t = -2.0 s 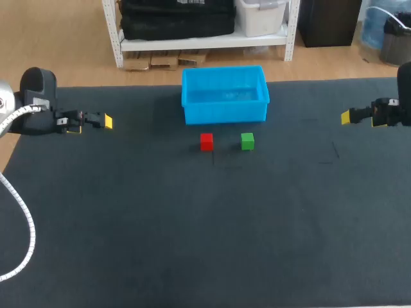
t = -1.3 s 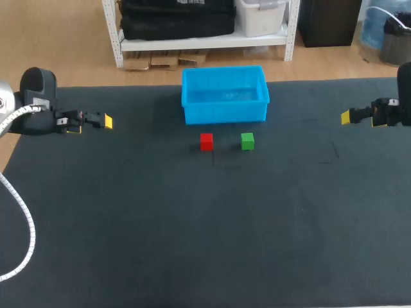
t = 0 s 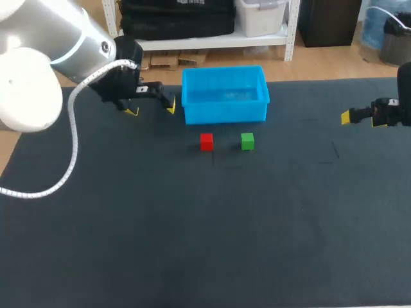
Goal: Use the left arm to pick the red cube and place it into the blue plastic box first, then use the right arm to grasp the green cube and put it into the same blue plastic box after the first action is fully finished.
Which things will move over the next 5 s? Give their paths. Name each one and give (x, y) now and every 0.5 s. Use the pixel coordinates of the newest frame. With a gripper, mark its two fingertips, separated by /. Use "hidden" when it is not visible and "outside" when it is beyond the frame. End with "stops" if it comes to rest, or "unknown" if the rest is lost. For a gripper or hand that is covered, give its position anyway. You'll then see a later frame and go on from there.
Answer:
red cube: (207, 142) (207, 142) (207, 142) (207, 142) (207, 142) (207, 142) (207, 142) (207, 142) (204, 133) (205, 105) (196, 92)
robot's left gripper: (136, 112)/(170, 111) (139, 114)/(173, 110) (165, 120)/(202, 114) (173, 124)/(209, 121) (178, 133)/(212, 130) (183, 138)/(216, 136) (185, 139)/(218, 138) (194, 143)/(212, 143) (198, 137)/(209, 138) (199, 106)/(211, 106) (188, 94)/(201, 94)

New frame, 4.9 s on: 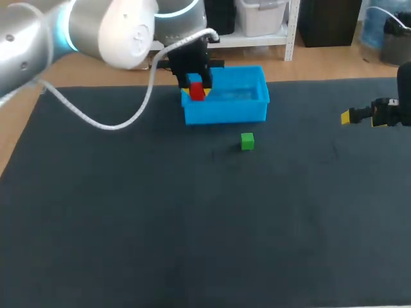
red cube: (197, 91) (191, 95) (189, 85) (189, 78) (198, 78) (207, 84) (210, 89) (218, 105) stops
robot's left gripper: (190, 93)/(203, 93) (186, 95)/(198, 96) (182, 88)/(194, 90) (184, 74)/(194, 76) (195, 77)/(205, 79) (203, 84)/(212, 85) (206, 88)/(215, 89) (200, 86)/(226, 89) (201, 74)/(227, 79) (183, 82)/(211, 87) (150, 110)/(178, 116)

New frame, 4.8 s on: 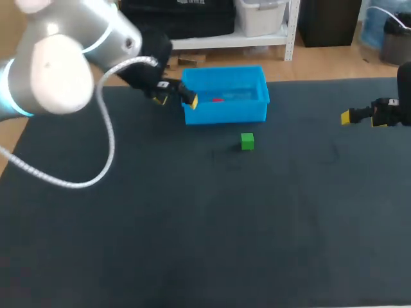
robot's left gripper: (165, 100)/(193, 105) (135, 124)/(163, 132) (126, 133)/(153, 141) stops
robot's right gripper: (343, 122)/(371, 124) (343, 122)/(371, 124) (343, 122)/(371, 124) (335, 113)/(364, 112) (278, 112)/(309, 103) (263, 113)/(298, 104) (265, 116)/(302, 109) (249, 123)/(287, 120) (239, 136)/(275, 134) (234, 141)/(268, 139) (232, 143)/(265, 139)

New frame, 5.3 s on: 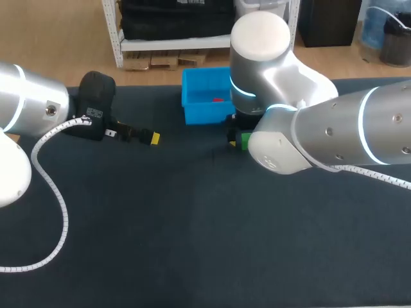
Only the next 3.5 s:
green cube: (247, 141) (251, 140) (251, 108) (256, 86) (256, 81) (238, 73) (236, 73) (235, 83)
robot's right gripper: (236, 144)/(264, 141) (245, 142)/(256, 141) (243, 106)/(255, 106) (248, 86)/(261, 87) (247, 81)/(260, 82) (231, 71)/(243, 72) (230, 72)/(241, 73) (228, 82)/(239, 83)

